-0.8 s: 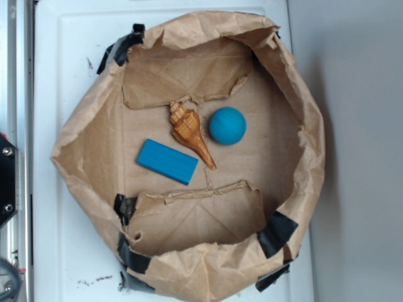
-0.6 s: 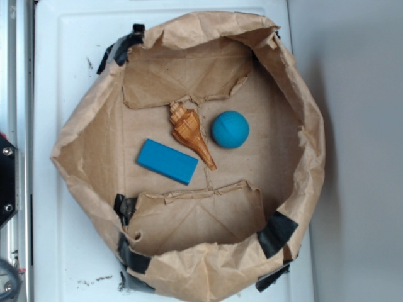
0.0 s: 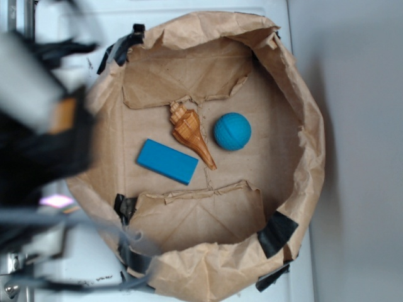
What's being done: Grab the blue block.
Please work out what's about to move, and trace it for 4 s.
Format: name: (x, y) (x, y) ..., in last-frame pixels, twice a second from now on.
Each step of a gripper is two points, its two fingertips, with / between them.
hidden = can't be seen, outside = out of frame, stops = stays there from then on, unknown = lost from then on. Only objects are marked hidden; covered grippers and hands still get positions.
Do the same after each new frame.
blue ball: (232, 131) (229, 132) (228, 132) (226, 131) (224, 131) (221, 130) (234, 127) (250, 122) (258, 115)
orange-brown conch shell: (190, 132) (190, 132) (190, 132) (190, 132) (190, 133) (190, 134) (200, 136) (214, 139) (222, 140)
black robot gripper: outside (216, 121)/(158, 120) (212, 128)/(160, 122) (208, 135)/(161, 124) (200, 145)/(158, 129) (188, 157)/(148, 136) (193, 160)/(149, 140) (202, 161)/(154, 144) (207, 159)/(157, 145)

